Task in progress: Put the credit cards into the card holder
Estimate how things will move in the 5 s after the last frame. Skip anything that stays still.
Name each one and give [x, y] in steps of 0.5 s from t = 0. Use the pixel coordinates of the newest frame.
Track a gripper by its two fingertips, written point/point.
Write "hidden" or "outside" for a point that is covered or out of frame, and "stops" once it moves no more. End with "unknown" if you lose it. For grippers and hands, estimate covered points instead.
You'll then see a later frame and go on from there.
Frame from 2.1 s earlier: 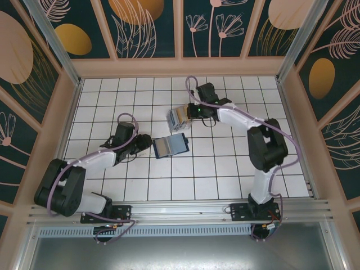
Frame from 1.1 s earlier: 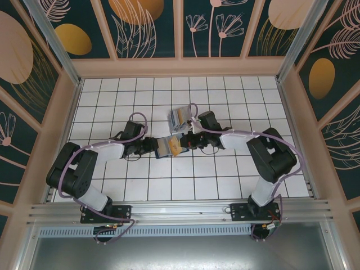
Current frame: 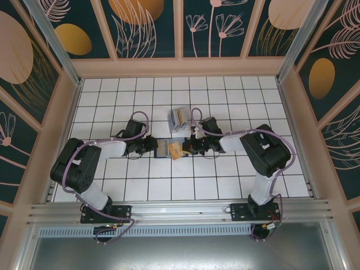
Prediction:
orange credit card: [175, 151] [173, 152] [174, 150] [170, 148] [165, 147] [162, 147] stops
robot's right gripper: [181, 150]/[181, 150] [178, 151]/[179, 151] [179, 149]/[179, 149] [175, 148]/[175, 148] [171, 147]/[171, 147] [167, 147]/[167, 148] [166, 147]/[169, 147] [163, 149]/[167, 149] [160, 145]/[167, 145] [163, 149]/[169, 149] [164, 152]/[168, 151]

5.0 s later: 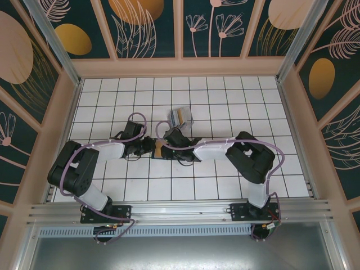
robot's left gripper: [152, 147]/[155, 146] [154, 143]/[156, 142] [158, 158]/[159, 158] [160, 159]/[162, 158] [161, 155]/[164, 154] stops
robot's right gripper: [164, 152]/[168, 151] [164, 154]/[166, 153] [163, 153]/[164, 153] [163, 153]/[163, 153] [169, 146]/[172, 147] [178, 149]/[182, 150] [177, 153]/[182, 154] [178, 153]/[183, 154] [173, 150]/[178, 150] [174, 151]/[180, 152] [172, 153]/[177, 153]

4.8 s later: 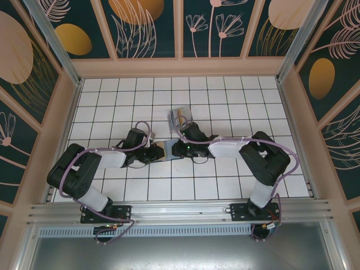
robot's right gripper: [174, 152]/[179, 152] [170, 153]/[175, 154] [165, 151]/[169, 152] [164, 150]/[167, 151] [163, 149]/[166, 151] [161, 147]/[164, 148] [161, 147]/[165, 148] [162, 148]/[166, 149] stops

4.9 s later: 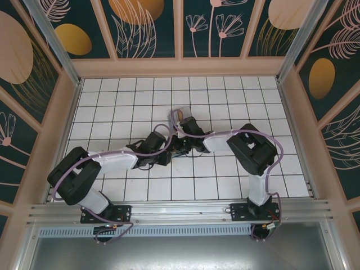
blue credit card: hidden hidden hidden hidden hidden hidden hidden hidden [173, 120] [176, 118] [179, 115]
clear box of cards: [180, 119] [181, 119] [181, 119] [180, 119] [180, 120] [180, 120] [179, 120] [178, 120] [175, 121] stops
robot's left gripper: [165, 156]/[169, 157] [167, 154]/[173, 156] [145, 132]/[150, 131] [140, 148]/[148, 144] [142, 149]/[150, 145] [140, 151]/[151, 146] [141, 151]/[151, 146] stops
robot's right gripper: [164, 149]/[167, 149] [161, 149]/[163, 149] [160, 152]/[163, 152] [165, 140]/[170, 140] [176, 116]/[182, 116] [180, 114]/[188, 114] [176, 116]/[183, 116] [176, 118]/[181, 119] [175, 118]/[179, 118] [177, 118]/[178, 118] [184, 115]/[184, 115]

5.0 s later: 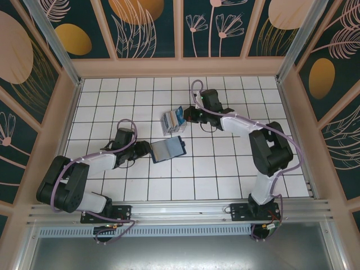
blue credit card: [179, 115] [175, 137] [171, 147] [172, 148] [174, 151] [174, 153] [170, 153] [166, 150] [163, 149] [166, 150] [166, 150]
robot's left gripper: [143, 151]/[149, 148] [146, 153]/[150, 150] [147, 152]/[150, 150] [148, 152]/[151, 150] [148, 151]/[151, 150] [149, 151]/[151, 149] [149, 151]/[151, 150] stops
robot's right gripper: [184, 115]/[184, 115] [180, 136]/[181, 136] [176, 145]/[176, 145] [179, 148]/[179, 148] [179, 150]/[179, 150] [179, 151]/[179, 151] [176, 152]/[176, 152] [172, 147]/[172, 147] [167, 147]/[167, 147] stops

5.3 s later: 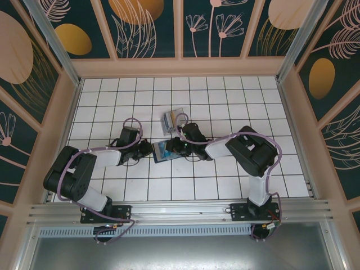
dark blue card holder: [170, 150] [170, 150] [170, 150] [170, 151] [170, 151] [170, 151] [170, 151] [170, 151] [165, 151] [161, 150] [161, 151]
robot's left gripper: [151, 150]/[152, 149] [152, 150]/[153, 149] [152, 150]/[153, 150] [152, 150]/[153, 150] [152, 150]/[153, 150] [152, 150]/[154, 149] [151, 153]/[157, 150] [151, 153]/[157, 150] [153, 152]/[157, 149] [159, 145]/[164, 143] [158, 149]/[161, 148]
robot's right gripper: [166, 147]/[168, 148] [168, 148]/[171, 149] [168, 148]/[168, 148] [166, 149]/[168, 150] [171, 150]/[171, 150] [168, 151]/[168, 152] [181, 139]/[186, 140] [185, 149]/[191, 149] [173, 151]/[176, 152] [166, 154]/[169, 155] [173, 153]/[176, 153]

